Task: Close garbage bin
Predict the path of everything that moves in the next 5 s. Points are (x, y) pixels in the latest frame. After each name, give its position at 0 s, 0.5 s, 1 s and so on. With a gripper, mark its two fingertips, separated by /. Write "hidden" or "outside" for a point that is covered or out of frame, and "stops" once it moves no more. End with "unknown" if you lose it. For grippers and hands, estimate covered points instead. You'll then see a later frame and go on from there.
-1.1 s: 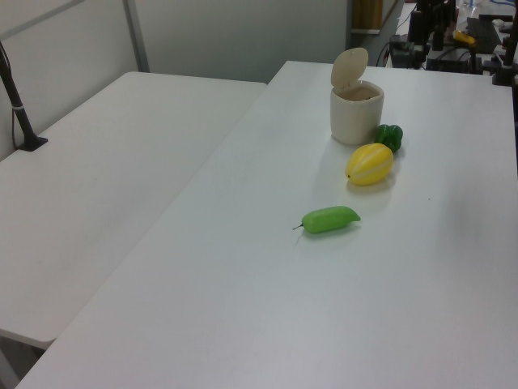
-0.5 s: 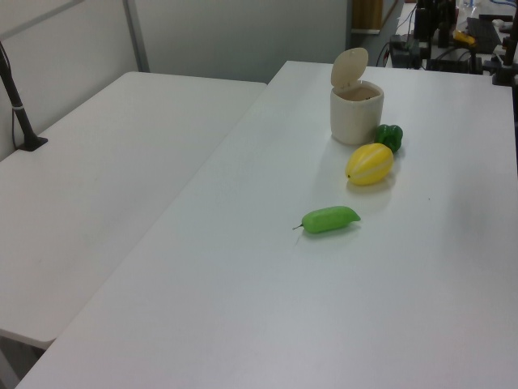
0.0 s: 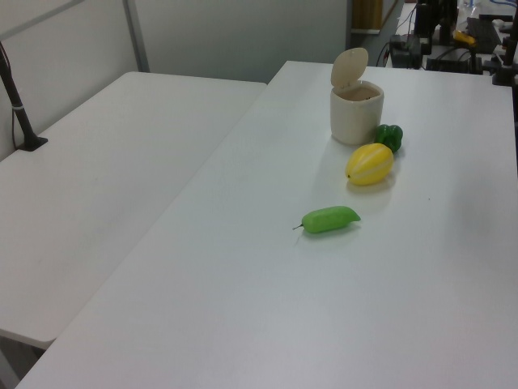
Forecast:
cream garbage bin lid: (349, 68) (349, 68) (349, 68) (349, 68) (349, 68) (349, 68) (349, 68) (349, 68) (351, 70) (355, 80) (357, 91)
gripper: (444, 44)/(426, 54) (446, 35)/(431, 41) (431, 29)/(427, 30) (412, 25)/(410, 25) (396, 18)/(395, 18) (377, 20)/(377, 20) (364, 28)/(364, 28) (353, 40)/(353, 40) (353, 54)/(353, 54) (356, 74)/(355, 74) (355, 95)/(355, 95)

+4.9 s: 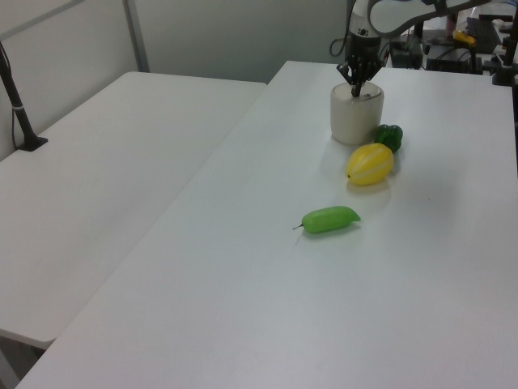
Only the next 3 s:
gripper: (355, 95)/(355, 95) (356, 96)/(355, 97) (356, 94)/(356, 94) (375, 74)/(373, 75) (411, 61)/(394, 70) (444, 52)/(433, 64) (454, 45)/(443, 56)

